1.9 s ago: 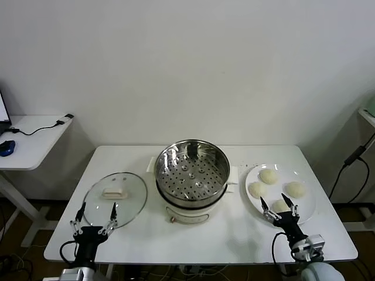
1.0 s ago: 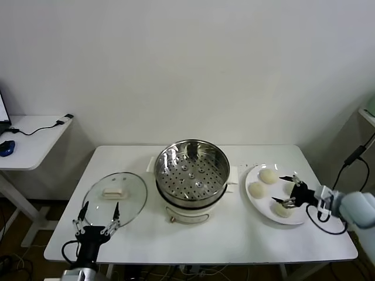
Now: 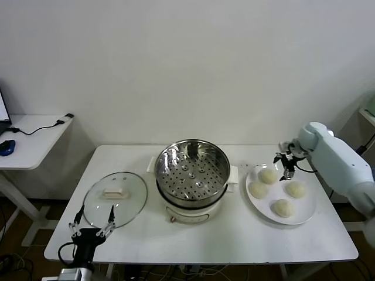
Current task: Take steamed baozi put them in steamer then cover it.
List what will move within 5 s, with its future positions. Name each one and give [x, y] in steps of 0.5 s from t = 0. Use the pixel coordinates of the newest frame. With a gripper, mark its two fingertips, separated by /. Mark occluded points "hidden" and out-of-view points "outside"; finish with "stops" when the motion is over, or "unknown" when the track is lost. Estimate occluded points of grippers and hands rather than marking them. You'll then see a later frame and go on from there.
white baozi: [268, 176] [268, 176] [267, 176] [262, 165] [254, 145] [224, 137] [195, 142] [189, 156] [190, 160] stops
robot's right gripper: [273, 165]/[279, 182] [268, 168]/[273, 184] [267, 170]/[272, 185] [267, 166]/[272, 180] [251, 135]/[259, 149] [205, 124]/[221, 134] [181, 145]/[198, 147] [181, 158]/[199, 158] [181, 156]/[202, 157] [202, 134]/[221, 144] [246, 148]/[254, 168]

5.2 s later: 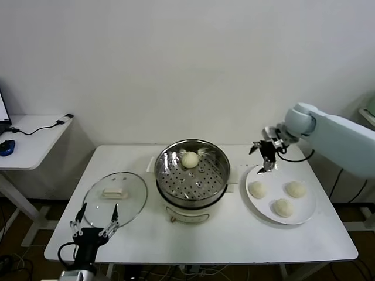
white baozi: [257, 190] [257, 190] [257, 190] [257, 189] [252, 171] [229, 138] [187, 148] [173, 172] [172, 176] stops
robot's left gripper: [85, 204]/[115, 205] [84, 207]/[113, 208] [85, 206]/[114, 207] [85, 207]/[114, 208] [86, 207]/[116, 208] [89, 209]/[118, 211] [86, 209]/[115, 210] [84, 211]/[113, 213] [84, 211]/[114, 213] [88, 208]/[117, 210] [89, 208]/[118, 210]
robot's right gripper: [255, 161]/[261, 180] [262, 177]/[265, 195] [259, 181]/[261, 198] [258, 182]/[260, 196] [256, 156]/[258, 170] [221, 130]/[223, 144] [185, 147]/[187, 162] [173, 167]/[175, 181] [174, 165]/[177, 183] [207, 149]/[211, 168] [257, 168]/[263, 189]

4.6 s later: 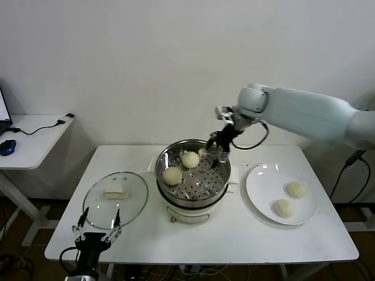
white baozi: [284, 208] [284, 208] [284, 208] [284, 208] [284, 206] [269, 168] [231, 148] [201, 167] [194, 185] [193, 191] [193, 191]
robot's left gripper: [88, 208]/[117, 210] [89, 208]/[118, 210] [88, 210]/[118, 211] [88, 212]/[117, 213] [87, 212]/[117, 213] [88, 213]/[117, 214] [89, 213]/[118, 214] [87, 216]/[116, 217] stops
robot's right gripper: [217, 150]/[222, 169] [264, 174]/[269, 194] [280, 195]/[287, 215] [281, 198]/[287, 217] [281, 198]/[287, 214] [265, 157]/[277, 170] [214, 138]/[231, 145] [187, 171]/[206, 172] [185, 190]/[205, 189] [183, 187]/[207, 186] [207, 149]/[228, 160]

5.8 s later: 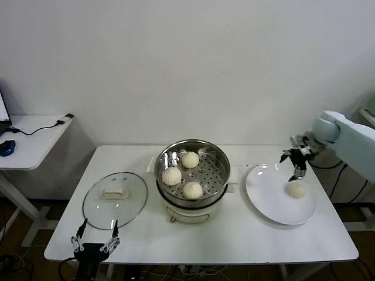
white baozi: [296, 190] [296, 190] [296, 190] [293, 186] [281, 165] [261, 155] [231, 161] [207, 166] [209, 172] stops
robot's left gripper: [87, 219]/[115, 220] [87, 221]/[115, 222] [87, 222]/[115, 223] [87, 222]/[115, 223] [87, 222]/[116, 223] [91, 220]/[120, 221] [92, 218]/[121, 220] [90, 218]/[119, 219] [91, 217]/[119, 219] [92, 216]/[121, 218] [93, 210]/[121, 212]
robot's right gripper: [283, 163]/[290, 182] [297, 176]/[304, 194] [295, 181]/[301, 199] [294, 183]/[298, 198] [291, 171]/[295, 185] [252, 132]/[255, 147] [215, 142]/[218, 158] [208, 161]/[211, 177] [210, 166]/[213, 182] [209, 158]/[212, 177] [211, 140]/[211, 160]

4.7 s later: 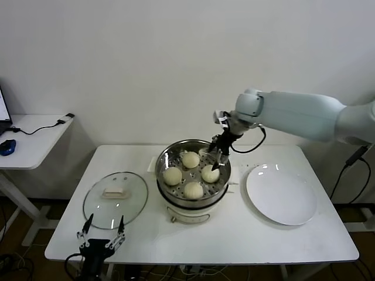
glass lid with white handle: [115, 200] [115, 200] [115, 200] [115, 200] [115, 200] [115, 200] [115, 200] [115, 199] [113, 198] [107, 195] [94, 183]
robot's left gripper: [92, 215]/[121, 217] [90, 207]/[119, 209] [88, 204]/[118, 208] [87, 198]/[108, 211] [103, 193]/[112, 208] [113, 184]/[117, 198] [113, 178]/[115, 191] [112, 174]/[114, 186] [114, 179]/[115, 183] [107, 176]/[108, 177] [88, 163]/[89, 165]
robot's right gripper: [210, 151]/[213, 170] [210, 135]/[206, 154] [231, 127]/[217, 141] [261, 145]/[243, 152] [282, 171]/[263, 175] [288, 183]/[268, 187] [291, 188]/[270, 191] [291, 190]/[271, 194] [291, 193]/[271, 196] [293, 194]/[273, 197] [297, 191]/[276, 195]

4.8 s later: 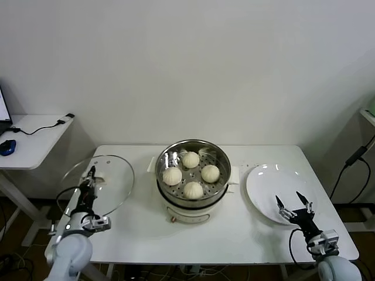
glass lid with white handle: [96, 187] [91, 174] [132, 162] [174, 163] [189, 167] [192, 169] stops
robot's left gripper: [94, 168]/[94, 169] [84, 152]/[84, 153] [125, 139]/[125, 141] [170, 139]/[170, 140] [188, 144]/[188, 146] [189, 146]/[189, 148] [190, 148]/[190, 149] [189, 149]/[189, 151] [188, 146]/[189, 158] [173, 146]/[179, 164] [120, 165]/[140, 179]
robot's right gripper: [296, 193]/[275, 196] [296, 189]/[276, 193] [296, 186]/[275, 191] [296, 184]/[275, 189] [295, 183]/[275, 188] [294, 184]/[274, 189] [293, 185]/[273, 189] [294, 184]/[274, 189] [294, 184]/[274, 189] [295, 184]/[275, 189] [292, 182]/[271, 186]

